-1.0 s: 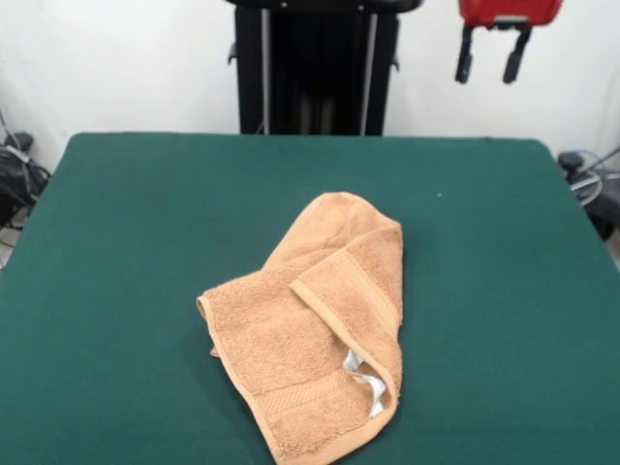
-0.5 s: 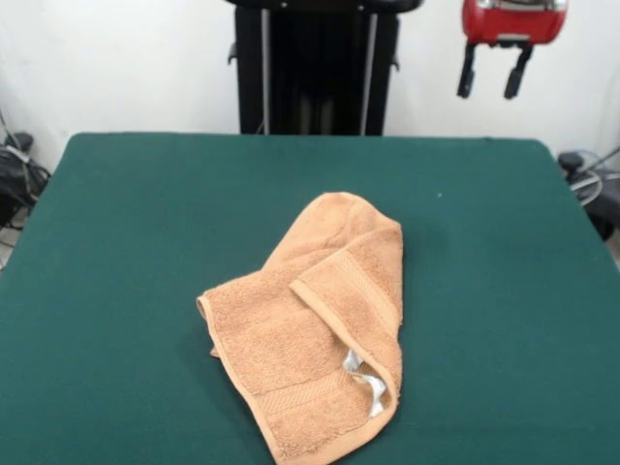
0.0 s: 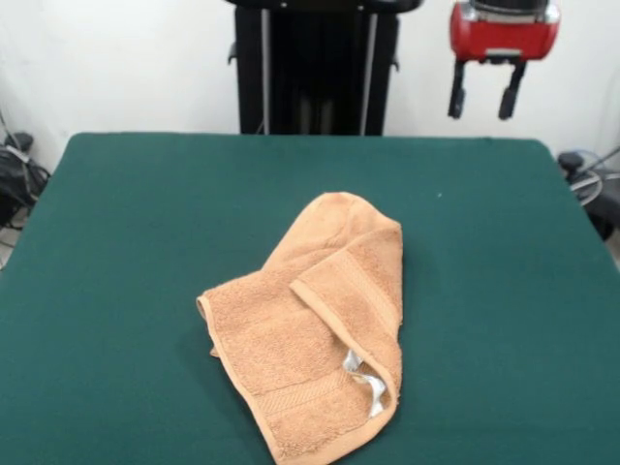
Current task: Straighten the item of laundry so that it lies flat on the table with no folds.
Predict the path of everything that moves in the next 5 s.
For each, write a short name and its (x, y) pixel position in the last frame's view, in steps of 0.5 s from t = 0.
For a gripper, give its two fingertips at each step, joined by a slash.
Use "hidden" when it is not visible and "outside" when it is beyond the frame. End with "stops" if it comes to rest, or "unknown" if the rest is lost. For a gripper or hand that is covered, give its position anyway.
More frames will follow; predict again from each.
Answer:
gripper: (502, 117)/(466, 117) (506, 150)/(464, 152) (524, 188)/(480, 193) (551, 187)/(508, 194) (569, 164)/(525, 172) (549, 149)/(504, 158) (504, 156)/(458, 165) (465, 176)/(423, 184) (458, 176)/(418, 185) (476, 166)/(436, 176) (489, 164)/(448, 175)

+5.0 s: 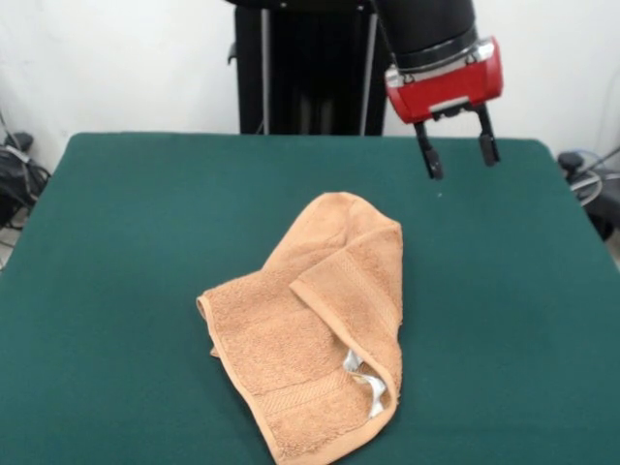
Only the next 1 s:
gripper: (491, 163)/(450, 174) (495, 173)/(454, 184) (498, 200)/(456, 212)

